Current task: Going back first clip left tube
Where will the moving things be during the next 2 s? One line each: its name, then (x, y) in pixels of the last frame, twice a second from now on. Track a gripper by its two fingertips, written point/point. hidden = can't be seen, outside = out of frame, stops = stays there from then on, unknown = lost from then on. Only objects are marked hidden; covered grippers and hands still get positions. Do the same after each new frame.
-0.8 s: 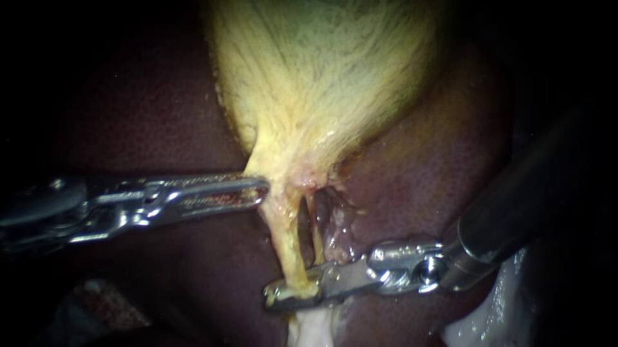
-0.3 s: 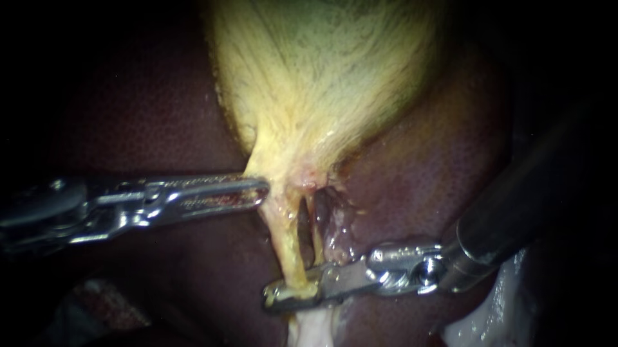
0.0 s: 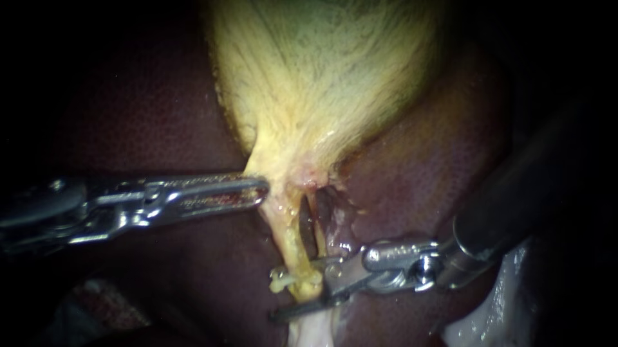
pale plastic surgical clip: (294, 281) (295, 273) (294, 271) stops
right gripper: (272, 274)/(269, 317) (272, 239)/(271, 294) (305, 224)/(304, 282) (337, 209)/(337, 270) (363, 198)/(363, 260)

